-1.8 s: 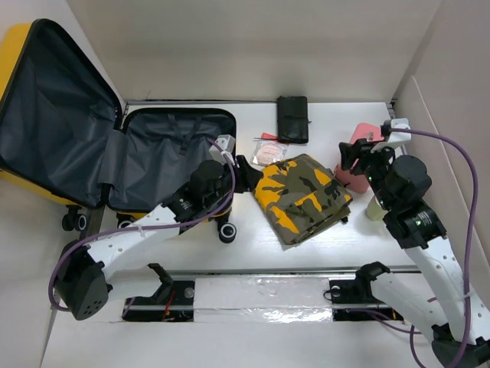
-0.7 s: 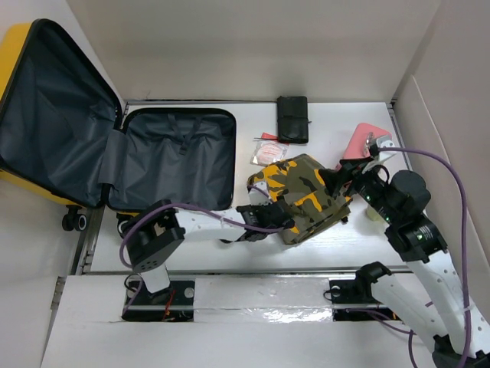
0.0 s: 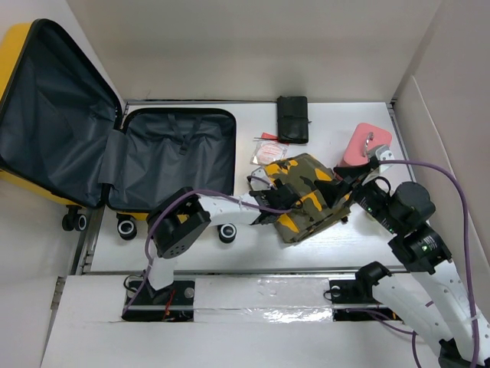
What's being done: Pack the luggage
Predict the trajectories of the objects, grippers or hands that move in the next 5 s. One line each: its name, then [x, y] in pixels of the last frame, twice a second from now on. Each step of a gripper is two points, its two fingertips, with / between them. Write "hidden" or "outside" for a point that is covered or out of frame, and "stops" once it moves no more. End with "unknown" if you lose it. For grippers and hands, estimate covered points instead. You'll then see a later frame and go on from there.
folded camouflage garment: [301, 197] [298, 194] [265, 185] [226, 174] [186, 162] [180, 161] stops
clear plastic packet with red label: [269, 150] [270, 150] [270, 149] [270, 149] [270, 148] [269, 148] [269, 148] [270, 151] [234, 145] [189, 168] [175, 187]
robot's left gripper: [271, 209]/[284, 202] [269, 199]/[271, 198] [251, 144]/[251, 144] [184, 137]/[184, 137] [142, 150]/[142, 150] [132, 152]/[140, 146] [184, 155]/[187, 155] [194, 176]/[203, 179] [175, 175]/[185, 176] [160, 175]/[170, 175] [163, 176]/[173, 175]
robot's right gripper: [314, 179]/[332, 167] [310, 179]/[326, 166] [302, 167]/[318, 158] [297, 171]/[314, 164] [298, 170]/[316, 162] [298, 167]/[298, 167] [267, 152]/[284, 150] [273, 150]/[274, 150] [259, 153]/[259, 153] [222, 146]/[240, 139] [288, 121]/[309, 124]

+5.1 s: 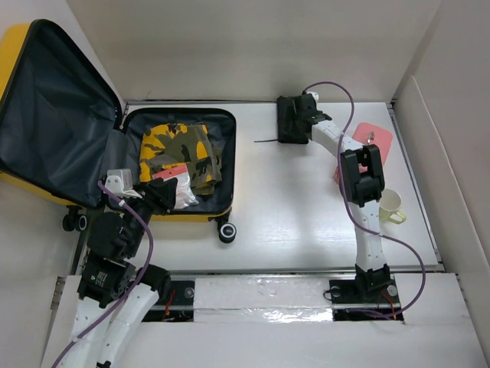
black pouch: [292, 120] [291, 120] [274, 142] [234, 153] [191, 158] [157, 162] stops
pale yellow mug: [385, 206] [385, 206] hidden hidden hidden [385, 206] [384, 202] [384, 197] [381, 194] [274, 174] [220, 140]
robot's right gripper: [290, 129]/[310, 132] [295, 133]/[305, 135] [291, 155]/[291, 155] [254, 121]/[254, 121] [190, 155]/[206, 149] [350, 143]/[350, 143] [406, 192]/[418, 207] [390, 199]/[396, 205] [393, 199]/[395, 201] [283, 174]/[286, 173] [220, 123]/[223, 122]

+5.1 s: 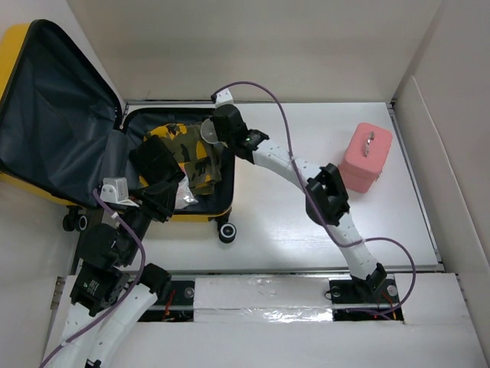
pale yellow mug: [213, 133] [215, 143] [218, 144] [218, 144] [218, 144] [218, 144] hidden [218, 144] hidden [218, 144] [218, 144]
pink case with metal handle: [363, 158] [363, 158] [363, 158] [363, 158] [362, 157] [336, 145] [248, 141] [176, 145] [150, 148] [149, 164] [166, 159]
robot's left gripper: [168, 179]/[176, 179] [170, 178]/[177, 179] [174, 177]/[178, 177] [190, 176]/[191, 176] [187, 176]/[190, 176] [186, 176]/[189, 177] [173, 176]/[178, 176] [169, 176]/[174, 176] [163, 176]/[168, 176] [160, 177]/[165, 176] [164, 175]/[171, 174]
robot's right gripper: [221, 124]/[224, 123] [217, 142]/[228, 138] [238, 112]/[238, 112] [364, 129]/[380, 137] [370, 141]/[379, 145] [357, 136]/[359, 137] [243, 115]/[245, 114] [174, 135]/[176, 135] [137, 133]/[139, 133] [165, 142]/[167, 143] [180, 130]/[192, 133]

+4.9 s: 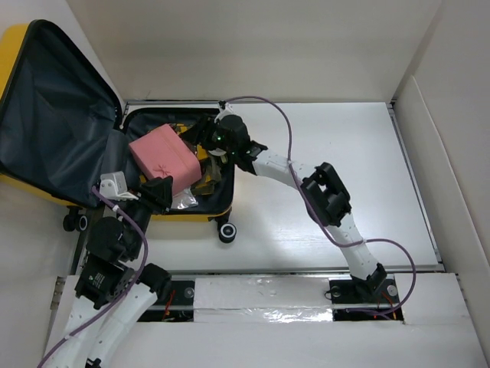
yellow suitcase: [112, 138] [112, 138] [112, 138] [112, 138] [112, 138] [112, 138] [117, 136] [151, 139] [176, 154] [178, 154] [190, 155]
clear plastic packet with red label: [175, 187] [175, 187] [175, 187] [175, 187] [175, 187] [175, 187] [175, 187] [175, 187] [175, 187] [176, 187] [189, 187]
robot's left gripper: [163, 175]/[170, 174] [164, 165]/[164, 165] [130, 167]/[130, 166] [76, 185]/[86, 169] [63, 208]/[74, 192] [54, 190]/[59, 181] [68, 177]/[68, 176] [142, 161]/[142, 161] [179, 184]/[185, 183] [143, 121]/[150, 116] [85, 149]/[90, 143]
robot's right gripper: [181, 134]/[191, 137] [224, 112]/[224, 112] [266, 164]/[268, 163] [277, 168]/[279, 166] [274, 172]/[277, 170] [274, 173]/[277, 171] [279, 172]/[282, 171] [281, 171]/[284, 170] [284, 169]/[287, 168] [287, 167]/[287, 167] [288, 165]/[288, 165]

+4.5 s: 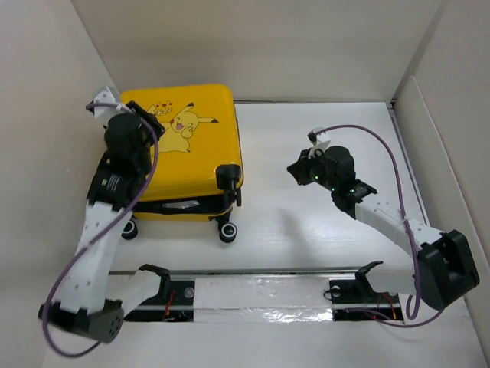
yellow suitcase: [178, 154] [189, 155] [201, 156] [225, 159] [242, 154] [249, 152] [249, 152] [252, 156] [269, 157] [273, 162] [274, 161]
clear plastic packet with red label: [175, 187] [188, 187] [201, 186] [234, 185] hidden hidden hidden hidden hidden hidden hidden
robot's left gripper: [143, 121]/[150, 116] [85, 150]/[90, 144] [100, 174]/[105, 169] [161, 191]/[165, 187] [224, 211]/[228, 209] [190, 131]/[196, 126] [167, 120]/[173, 115] [178, 138]/[183, 133] [205, 191]/[211, 189] [236, 210]/[245, 209] [219, 195]/[230, 191]
robot's right gripper: [287, 167]/[287, 167] [288, 165]/[288, 165] [287, 165]/[287, 165] [316, 157]/[324, 157] [335, 147]/[349, 150] [343, 157]/[343, 157] [325, 175]/[325, 175] [315, 167]/[315, 167] [316, 131]/[324, 130] [256, 94]/[273, 89] [306, 172]/[306, 172]

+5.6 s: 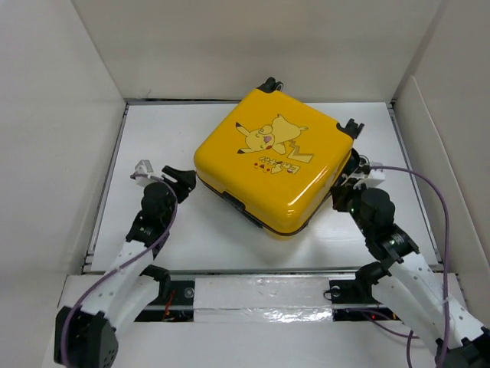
yellow suitcase: [275, 161] [275, 161] [268, 158] [258, 156] [253, 156] [253, 156] [253, 156] [253, 156] [254, 155] [256, 153] [257, 152]
robot's left gripper: [182, 180]/[190, 172] [193, 145]/[200, 137] [190, 152]/[197, 144] [184, 161]/[193, 154] [176, 192]/[176, 192] [195, 215]/[195, 215] [202, 209]/[202, 209] [199, 205]/[199, 205] [193, 199]/[193, 199] [190, 194]/[191, 193] [193, 201]/[193, 201]
robot's right gripper: [333, 186]/[333, 186] [353, 184]/[353, 184] [327, 184]/[327, 184] [314, 174]/[318, 174] [316, 178]/[317, 178] [316, 177]/[318, 177] [316, 177]/[318, 177] [316, 175]/[318, 175] [315, 175]/[317, 175] [316, 179]/[322, 178] [316, 181]/[323, 180]

